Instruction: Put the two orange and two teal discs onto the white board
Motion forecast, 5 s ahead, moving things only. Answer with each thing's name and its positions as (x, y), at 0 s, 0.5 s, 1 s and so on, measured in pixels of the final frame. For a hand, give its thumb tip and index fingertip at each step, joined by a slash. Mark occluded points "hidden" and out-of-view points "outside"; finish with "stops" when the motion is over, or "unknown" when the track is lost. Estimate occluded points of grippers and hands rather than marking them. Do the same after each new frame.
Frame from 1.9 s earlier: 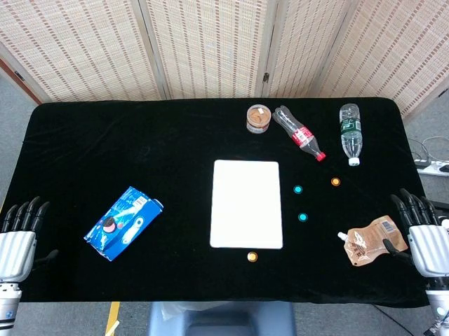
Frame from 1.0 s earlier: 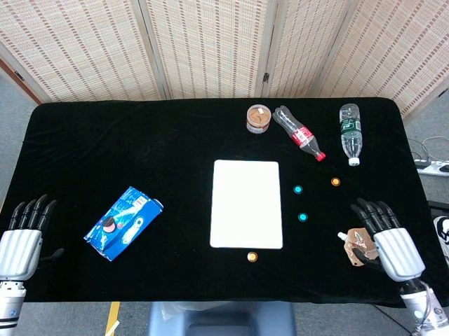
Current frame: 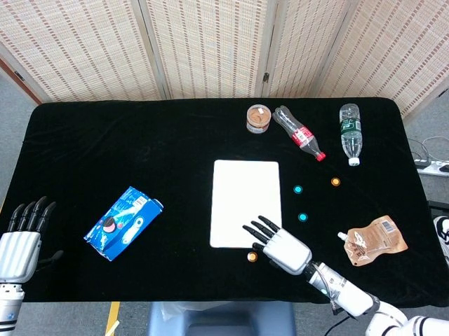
orange disc: (253, 257) (253, 257) (253, 257) (251, 257) (252, 254) (243, 235) (237, 232) stops
left robot hand: (62, 252)/(55, 203) (64, 252)/(56, 203) (64, 253)/(57, 204) (63, 253)/(56, 204) (62, 253)/(55, 205) (62, 253)/(56, 205) (64, 254)/(57, 205) (69, 252)/(64, 203) (72, 252)/(68, 203) stops
right robot hand: (269, 262)/(253, 246) (259, 261)/(243, 247) (256, 260)/(241, 249) (255, 260)/(239, 249) (256, 257)/(240, 244) (246, 241)/(231, 225) (249, 231)/(234, 213) (292, 204)/(284, 185) (335, 194)/(333, 175) (338, 190)/(337, 174) (337, 189)/(336, 175)

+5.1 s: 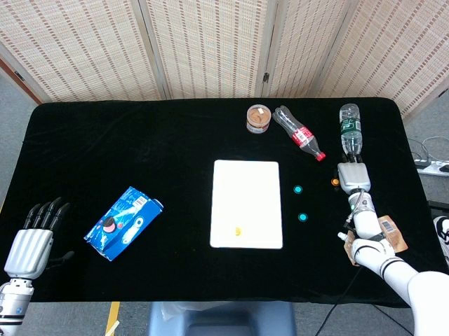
orange disc: (335, 182) (335, 182) (334, 181) (304, 190) (263, 220) (250, 231) stops
right robot hand: (337, 188)/(335, 175) (336, 188)/(335, 175) (335, 188)/(333, 175) (306, 196)/(300, 181) (266, 226)/(253, 210) (254, 235)/(239, 221) (252, 236)/(236, 221) (256, 233)/(238, 214) (286, 220)/(267, 191) (308, 225)/(296, 200) (306, 224)/(297, 203)

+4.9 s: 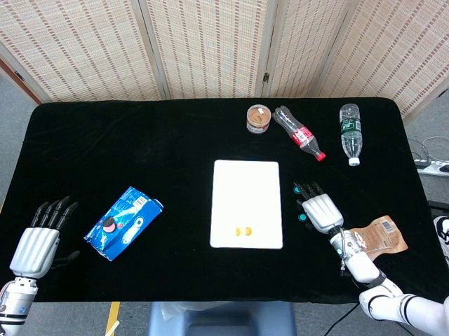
teal disc: (302, 217) (302, 217) (302, 216) (287, 212) (251, 207) (239, 206) stops
left robot hand: (79, 252)/(77, 203) (79, 252)/(76, 203) (79, 252)/(76, 204) (78, 252)/(75, 204) (74, 254)/(70, 204) (70, 254)/(66, 204) (70, 254)/(66, 204) (74, 252)/(70, 203) (81, 252)/(79, 202) stops
right robot hand: (307, 225)/(297, 203) (305, 223)/(297, 204) (304, 221)/(295, 204) (289, 218)/(280, 200) (254, 213)/(243, 196) (242, 212)/(229, 196) (243, 208)/(231, 192) (269, 194)/(260, 178) (304, 193)/(299, 176) (300, 196)/(293, 178) (299, 196)/(292, 179)

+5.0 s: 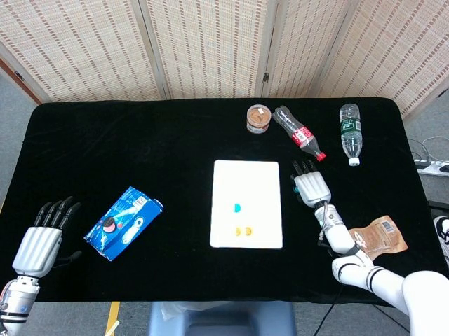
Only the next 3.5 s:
teal disc: (297, 190) (297, 190) (293, 189) (271, 200) (253, 207) (248, 207) stops
right robot hand: (299, 196)/(292, 179) (298, 196)/(292, 179) (295, 195)/(289, 179) (273, 205)/(264, 190) (256, 212)/(245, 197) (252, 213)/(240, 197) (256, 209)/(244, 192) (277, 194)/(265, 171)

